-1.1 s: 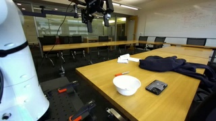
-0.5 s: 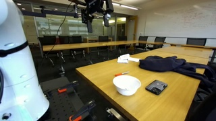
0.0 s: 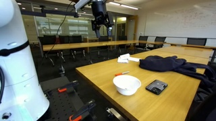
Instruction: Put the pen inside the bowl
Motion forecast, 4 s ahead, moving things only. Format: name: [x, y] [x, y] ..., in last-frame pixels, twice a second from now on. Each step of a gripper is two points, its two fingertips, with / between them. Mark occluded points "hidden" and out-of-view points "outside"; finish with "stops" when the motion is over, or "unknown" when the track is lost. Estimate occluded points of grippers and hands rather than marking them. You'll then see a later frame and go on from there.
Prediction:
pen with orange cap: [122, 74] [122, 74] [122, 74] [122, 74] [122, 74] [125, 73] [125, 75] [125, 80] [125, 86]
gripper: [109, 36]/[99, 38] [118, 52]/[110, 51] [125, 67]/[118, 65] [125, 73]/[121, 71] [124, 73]/[123, 73] [127, 73]/[126, 72] [129, 74]/[127, 74] [127, 77]/[125, 77] [128, 81]/[122, 80]

